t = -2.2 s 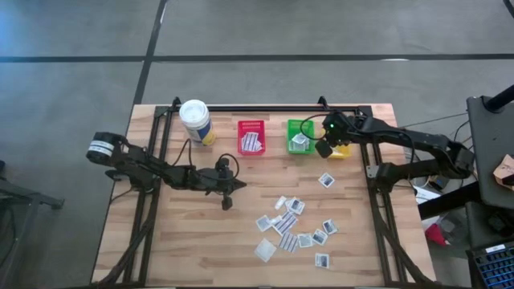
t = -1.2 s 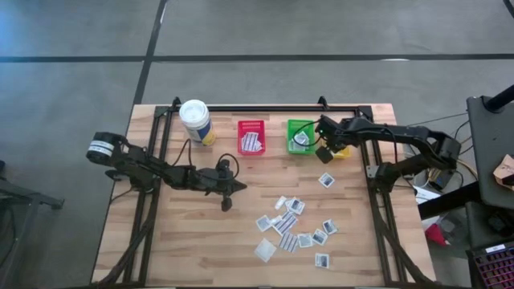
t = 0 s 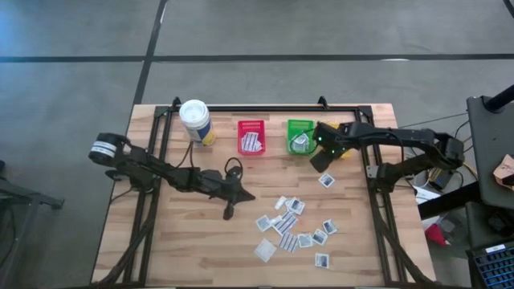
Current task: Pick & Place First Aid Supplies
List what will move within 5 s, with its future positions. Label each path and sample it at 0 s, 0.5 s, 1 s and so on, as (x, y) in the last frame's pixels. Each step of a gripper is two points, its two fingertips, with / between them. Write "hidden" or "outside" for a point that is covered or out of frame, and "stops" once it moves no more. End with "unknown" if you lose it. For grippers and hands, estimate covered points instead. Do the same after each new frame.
small white bandage: (280, 202) (280, 202) (280, 202) (280, 202) (279, 201) (274, 197) (266, 191) stops
square wipe packet: (296, 206) (296, 206) (296, 206) (296, 206) (293, 205) (285, 201) (278, 195) stops
square wipe packet: (292, 204) (292, 204) (292, 204) (292, 204) (289, 203) (282, 199) (274, 193) stops
robot's left gripper: (254, 198)/(254, 198) (267, 203)/(267, 203) (270, 205)/(270, 205) (265, 206)/(265, 206) (262, 206)/(262, 206) (262, 206)/(262, 206) (262, 201)/(262, 201) (267, 201)/(267, 201) stops
robot's right gripper: (322, 159)/(325, 157) (313, 176)/(315, 175) (302, 193)/(303, 191) (295, 207)/(296, 205) (296, 208)/(297, 207) (287, 201)/(289, 199) (277, 197)/(278, 196) (272, 195)/(273, 193) (282, 192)/(284, 191) (284, 196)/(286, 195) (284, 191)/(287, 188)

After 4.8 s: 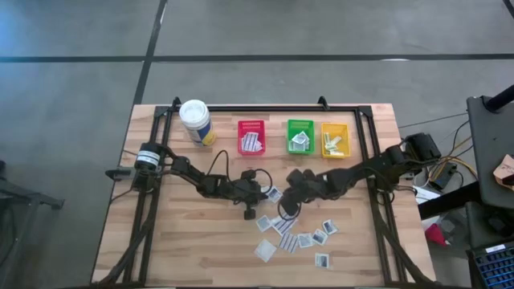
robot's right gripper: (284, 194)/(285, 192) (289, 198)/(292, 194) (284, 193)/(288, 190) (282, 194)/(285, 191) (279, 194)/(282, 192) (279, 193)/(283, 191) (276, 195)/(280, 193) stops

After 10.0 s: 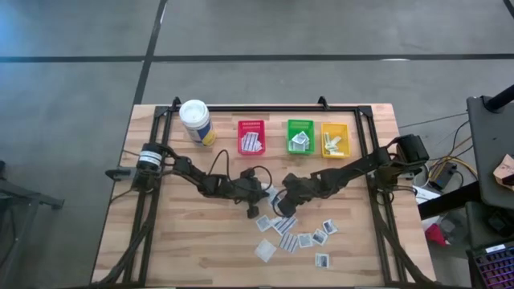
square wipe packet: (271, 193) (272, 193) (273, 193) (274, 193) (282, 190) (291, 183) (291, 170) (292, 152) (298, 135) (303, 132) (303, 136)
robot's left gripper: (268, 194)/(268, 195) (271, 200)/(271, 200) (270, 199)/(270, 199) (269, 198)/(269, 198) (268, 197)/(268, 197) (268, 197)/(268, 197) (257, 192)/(257, 192) (238, 187)/(238, 187) stops
robot's right gripper: (282, 203)/(283, 203) (283, 203)/(283, 203) (283, 204)/(283, 204) (284, 208)/(284, 208) (292, 197)/(292, 197) (297, 184)/(297, 184) (298, 174)/(298, 174) (299, 152)/(299, 152) (302, 139)/(302, 139) (310, 136)/(310, 136) (305, 141)/(305, 141)

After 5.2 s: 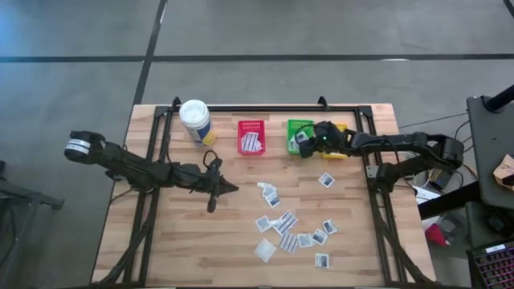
robot's left gripper: (238, 188)/(238, 188) (238, 188)/(238, 188) (238, 188)/(238, 188) (239, 188)/(239, 188) (249, 193)/(249, 193) (258, 190)/(258, 190) (260, 184)/(260, 184) (261, 185)/(261, 185) (258, 182)/(258, 182) stops
robot's right gripper: (305, 142)/(305, 142) (304, 143)/(304, 143) (297, 137)/(301, 136) (291, 152)/(294, 150) (288, 175)/(290, 173) (285, 179)/(287, 176) (285, 178)/(287, 175) (285, 178)/(287, 175) (285, 177)/(286, 175) (280, 188)/(281, 186) (274, 191)/(276, 189)

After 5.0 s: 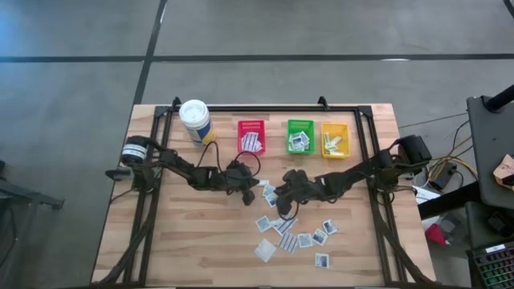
robot's right gripper: (274, 191)/(276, 189) (270, 189)/(272, 188) (269, 183)/(271, 181) (269, 180)/(271, 179) (267, 178)/(269, 177) (265, 179)/(269, 176) (262, 182)/(266, 180) (261, 183)/(263, 182) stops

